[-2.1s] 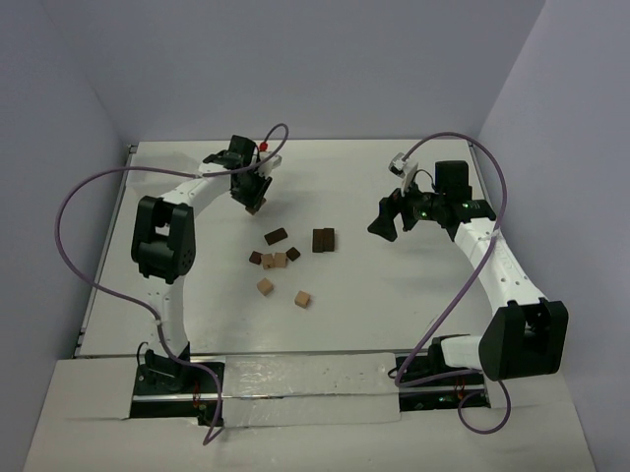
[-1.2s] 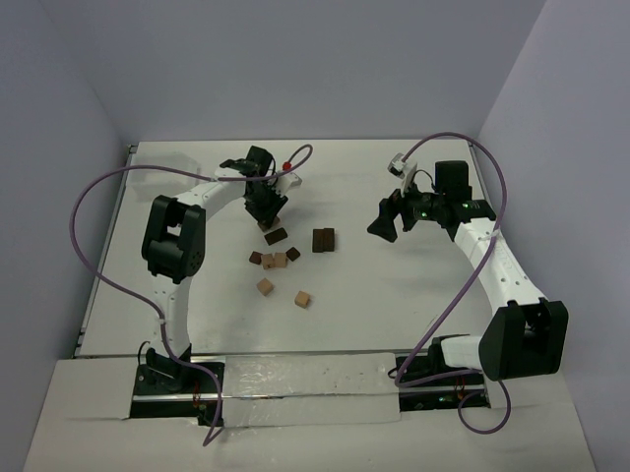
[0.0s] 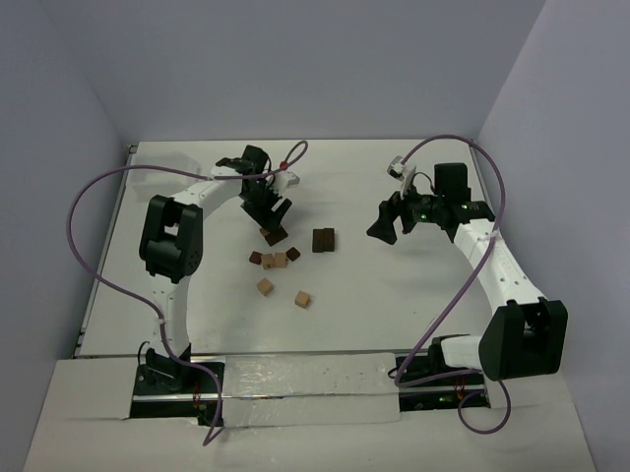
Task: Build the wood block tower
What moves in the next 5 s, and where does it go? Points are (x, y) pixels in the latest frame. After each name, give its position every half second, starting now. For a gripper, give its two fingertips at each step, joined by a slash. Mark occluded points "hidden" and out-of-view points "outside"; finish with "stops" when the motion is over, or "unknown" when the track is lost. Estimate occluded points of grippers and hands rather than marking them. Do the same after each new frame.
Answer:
dark wood rectangular block: (276, 236) (276, 236) (276, 236) (276, 236) (275, 236) (275, 235) (294, 233) (309, 240) (315, 240) (320, 240) (322, 239)
robot's left gripper: (262, 220)/(276, 233) (264, 214)/(281, 231) (267, 220)/(283, 238) (266, 222)/(282, 240) (267, 223)/(278, 238) (268, 225)/(278, 238) (289, 222)/(297, 238) (310, 229)/(315, 247) (315, 227)/(318, 245) (319, 229)/(321, 247) (324, 227)/(325, 245)
robot's right gripper: (368, 231)/(384, 210) (368, 231)/(384, 211) (368, 232)/(384, 211) (368, 233)/(384, 212) (368, 233)/(384, 213) (368, 234)/(384, 213) (368, 233)/(385, 213) (408, 203)/(430, 194) (410, 199)/(431, 193) stops

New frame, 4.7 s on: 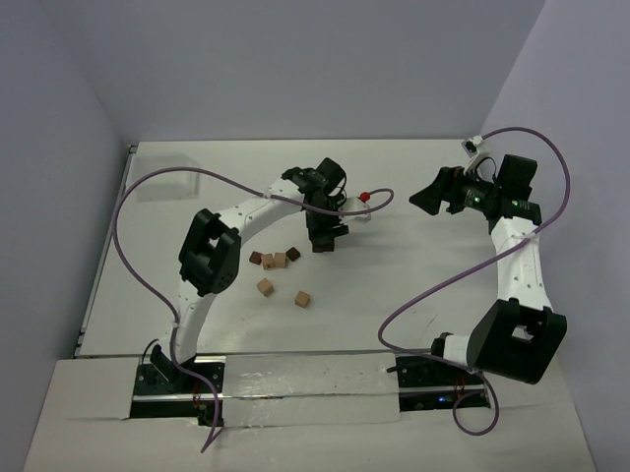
robot's left gripper: (322, 225)/(323, 243) (323, 228)/(324, 246) (323, 229)/(324, 246) (323, 230)/(323, 248) (324, 230)/(324, 247) (325, 224)/(326, 250) (325, 222)/(326, 249) (324, 195)/(326, 225) (254, 191)/(270, 216) (259, 241)/(263, 252) (206, 197)/(228, 204)
robot's right gripper: (411, 197)/(431, 192) (411, 197)/(431, 192) (411, 197)/(431, 192) (410, 197)/(430, 192) (410, 197)/(430, 192) (410, 197)/(430, 192) (410, 197)/(430, 192) (410, 197)/(429, 192) (383, 208)/(403, 196) (362, 226)/(381, 210) (303, 228)/(326, 214)

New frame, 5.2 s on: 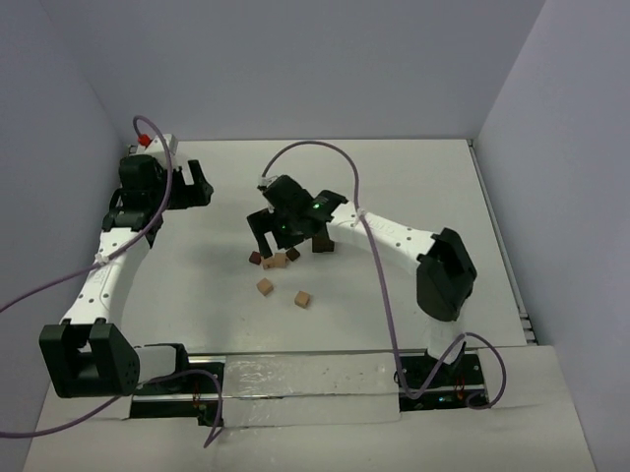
light wood cube with dark spot: (268, 261) (268, 261) (268, 261) (268, 261) (269, 261) (270, 260) (271, 260) (281, 241) (321, 216) (319, 223) (318, 227)
light wood cube: (281, 260) (281, 260) (281, 260) (281, 260) (281, 260) (282, 259) (283, 259) (294, 240) (333, 216) (331, 223) (330, 227)
robot's right gripper: (264, 252)/(293, 238) (264, 261)/(296, 254) (262, 263)/(293, 258) (260, 261)/(290, 257) (262, 262)/(289, 259) (264, 264)/(288, 261) (265, 263)/(288, 260) (275, 242)/(300, 239) (315, 217)/(339, 217) (314, 225)/(337, 225) (314, 229)/(337, 229)

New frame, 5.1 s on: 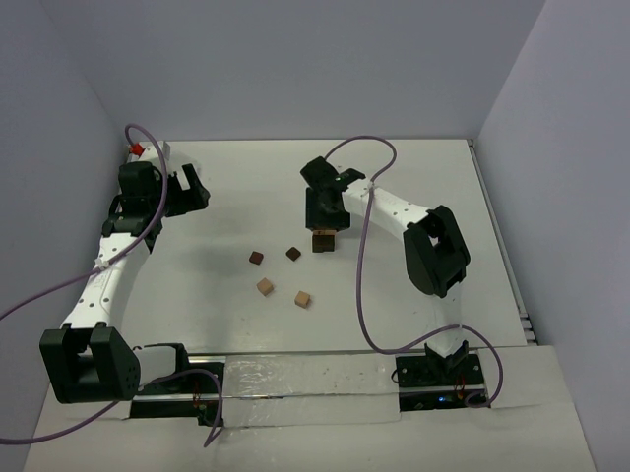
robot's left gripper: (177, 199)/(208, 193) (178, 199)/(209, 193) (179, 199)/(209, 193) (180, 199)/(210, 193) (180, 199)/(210, 193) (192, 201)/(220, 202) (221, 228)/(239, 244) (270, 228)/(276, 231) (291, 220)/(300, 224) (298, 225)/(308, 229) (301, 226)/(312, 230)
robot's right gripper: (314, 228)/(337, 229) (315, 227)/(338, 228) (315, 229)/(337, 229) (314, 228)/(336, 228) (312, 228)/(338, 229) (303, 230)/(334, 228) (316, 222)/(348, 212) (355, 226)/(384, 225) (352, 228)/(380, 229) (347, 226)/(375, 227) (343, 227)/(370, 229)

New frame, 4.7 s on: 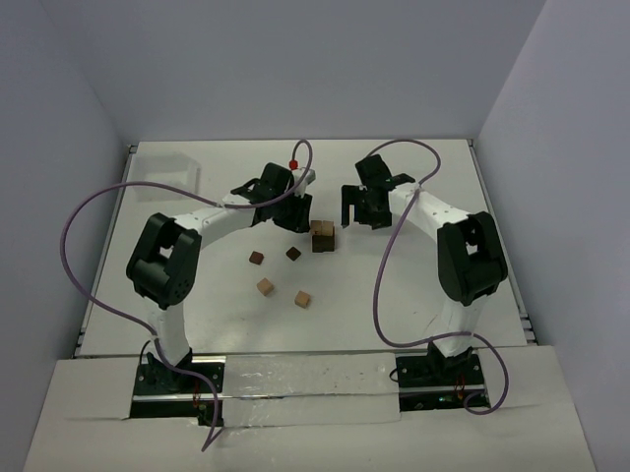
robot's left gripper: (299, 225)/(309, 229) (302, 226)/(312, 230) (301, 226)/(312, 231) (301, 226)/(312, 231) (301, 226)/(312, 231) (301, 226)/(312, 231) (300, 225)/(312, 231) (297, 224)/(311, 231) (271, 206)/(287, 214) (249, 212)/(266, 218) (232, 207)/(251, 211)
robot's right gripper: (345, 226)/(372, 227) (342, 228)/(369, 230) (338, 229)/(366, 230) (337, 230)/(364, 231) (336, 230)/(363, 231) (336, 230)/(363, 231) (336, 230)/(363, 231) (336, 230)/(364, 230) (347, 217)/(376, 213) (334, 226)/(365, 223) (307, 235)/(339, 230)

